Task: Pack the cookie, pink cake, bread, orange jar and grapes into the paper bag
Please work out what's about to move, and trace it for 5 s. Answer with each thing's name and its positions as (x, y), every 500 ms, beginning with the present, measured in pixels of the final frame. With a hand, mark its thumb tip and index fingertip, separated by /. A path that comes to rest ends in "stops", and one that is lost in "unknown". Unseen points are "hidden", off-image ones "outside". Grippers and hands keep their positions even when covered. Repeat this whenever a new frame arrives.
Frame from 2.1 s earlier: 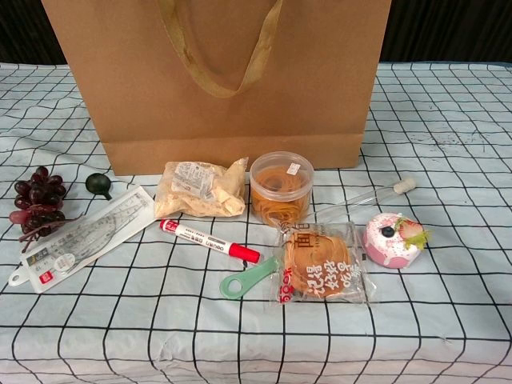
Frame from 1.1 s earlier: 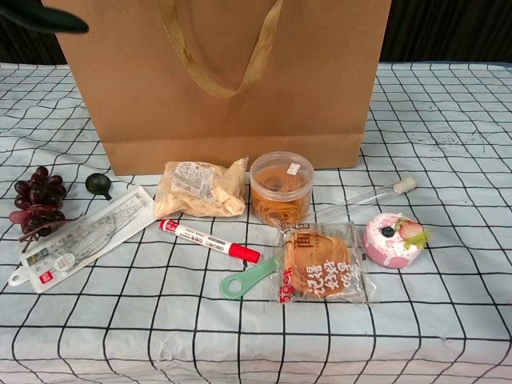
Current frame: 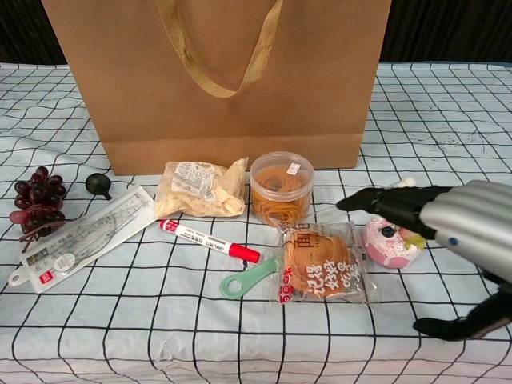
round pastry in clear wrapper: (320, 263) (318, 265) (307, 251) (371, 143) hidden hidden hidden hidden hidden hidden hidden
right robot hand: (414, 325)/(338, 206) (342, 303)/(281, 206) (319, 284)/(275, 212) (374, 178)/(345, 99) outside outside outside outside outside outside outside

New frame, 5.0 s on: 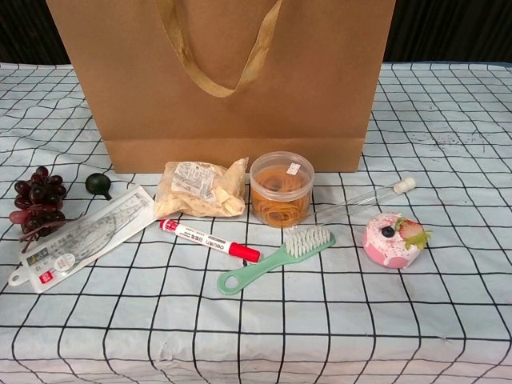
pink cake: (394, 240) (394, 240) (394, 240) (394, 240) (394, 240) (393, 232) (389, 203) (424, 121) hidden hidden hidden
right robot hand: outside outside (492, 234)/(408, 159) (445, 258)/(372, 180) (421, 278)/(361, 206) (403, 263)/(361, 207) (390, 231)/(359, 183) (418, 150)/(397, 99) outside outside outside

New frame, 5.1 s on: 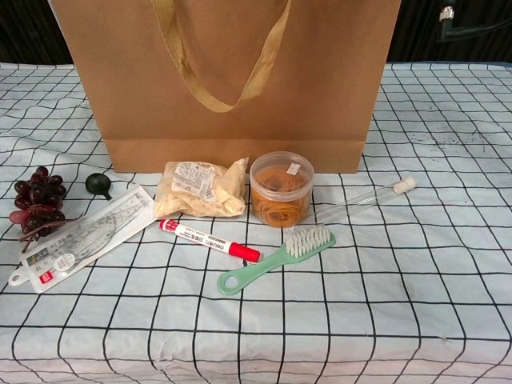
pale packaged bread: (202, 189) (202, 189) (202, 189) (202, 189) (202, 189) (202, 189) (202, 189) (202, 189) (203, 189) (192, 197) (183, 198)
red and white marker: (210, 241) (210, 241) (210, 241) (210, 241) (210, 241) (210, 241) (209, 242) (205, 247) (206, 247) (203, 251) (202, 253)
packaged ruler set: (86, 239) (86, 239) (86, 239) (86, 239) (86, 239) (86, 239) (86, 239) (87, 239) (88, 239) (80, 244) (71, 251)
left robot hand: outside outside outside outside outside (144, 233)/(206, 132) (202, 234)/(256, 147) (209, 235)/(255, 156) (214, 234)/(256, 161) (195, 231)/(236, 167) (185, 222)/(222, 170)

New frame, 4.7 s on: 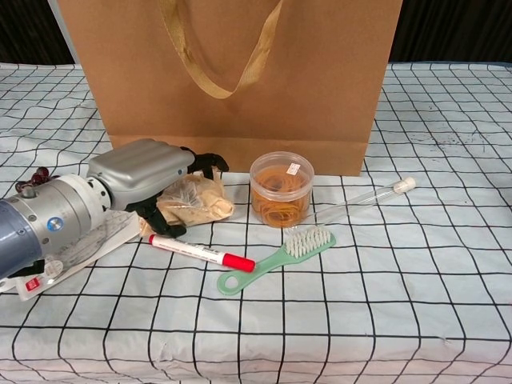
pale packaged bread: (186, 201) (181, 196) (179, 182) (196, 91) (213, 3) hidden hidden hidden hidden hidden hidden
packaged ruler set: (76, 246) (68, 254) (61, 259) stops
left robot hand: (185, 230)/(226, 170) (186, 217)/(219, 171) (189, 195)/(217, 158) (213, 99)/(245, 71) (238, 0)/(268, 0) outside outside outside (22, 109)/(48, 0) (80, 177)/(132, 81) (196, 219)/(255, 137)

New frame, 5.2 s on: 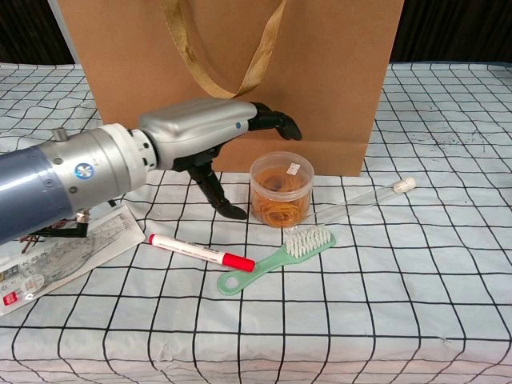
clear jar of orange rubber bands: (282, 189) (282, 189) (282, 189) (280, 188) (297, 158) (348, 85) (388, 8) hidden hidden hidden hidden
left robot hand: (246, 216)/(300, 138) (273, 218)/(321, 146) (275, 223)/(321, 156) (272, 219)/(314, 163) (290, 193)/(331, 130) (338, 131)/(397, 61) (374, 61)/(448, 0) outside outside outside outside

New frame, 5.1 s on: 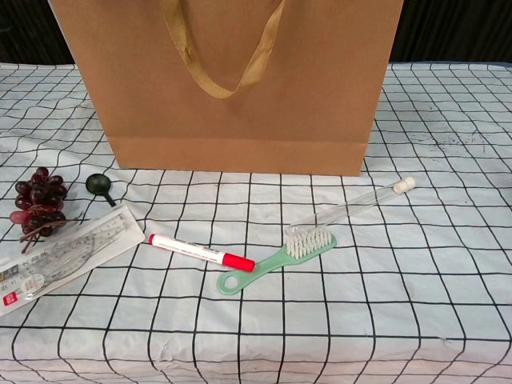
bunch of dark red grapes: (40, 205) (40, 205) (40, 205) (40, 205) (43, 204) (44, 200) (36, 187) (39, 117) (46, 35) hidden hidden
left robot hand: outside (0, 164)/(11, 74) (0, 214)/(68, 131) (9, 222)/(77, 156) (27, 223)/(84, 180) (34, 218)/(75, 193) (28, 201)/(61, 176) (27, 132)/(66, 98) (29, 54)/(78, 10) outside outside

